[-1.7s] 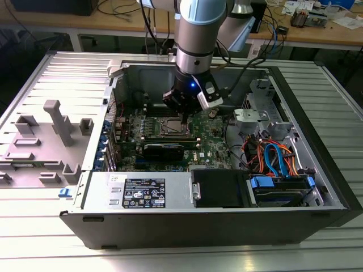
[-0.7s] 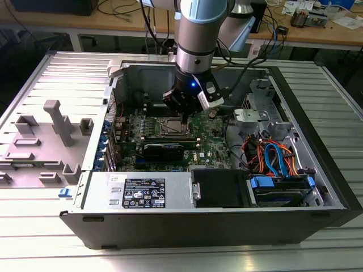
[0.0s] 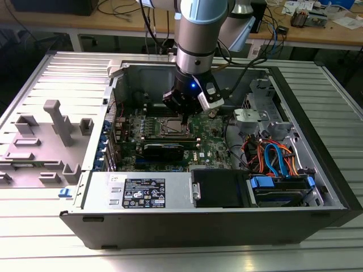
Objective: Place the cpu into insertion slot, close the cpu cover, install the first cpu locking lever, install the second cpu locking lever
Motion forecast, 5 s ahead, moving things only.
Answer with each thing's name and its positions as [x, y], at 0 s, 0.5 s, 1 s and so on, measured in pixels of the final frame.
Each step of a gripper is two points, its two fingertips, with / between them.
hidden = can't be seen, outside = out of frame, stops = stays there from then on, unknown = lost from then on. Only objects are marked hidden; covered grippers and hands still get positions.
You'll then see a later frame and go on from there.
gripper: [184, 122]/[184, 122] [184, 122]/[184, 122] [184, 122]/[184, 122] [184, 121]/[184, 121] [184, 123]/[184, 123] [184, 126]/[184, 126] [183, 129]/[183, 129] [180, 130]/[180, 130] [180, 127]/[180, 127] stops

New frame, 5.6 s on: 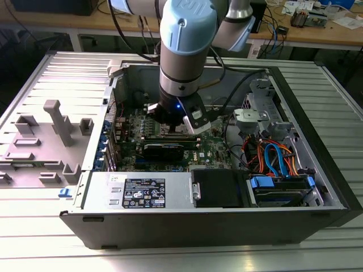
gripper: [172, 129]/[172, 129] [170, 130]/[170, 130] [167, 131]/[166, 131] [164, 130]/[164, 130] [163, 130]/[163, 130] [162, 130]/[162, 130] [162, 130]/[162, 130] [162, 129]/[162, 129] [161, 131]/[161, 131] stops

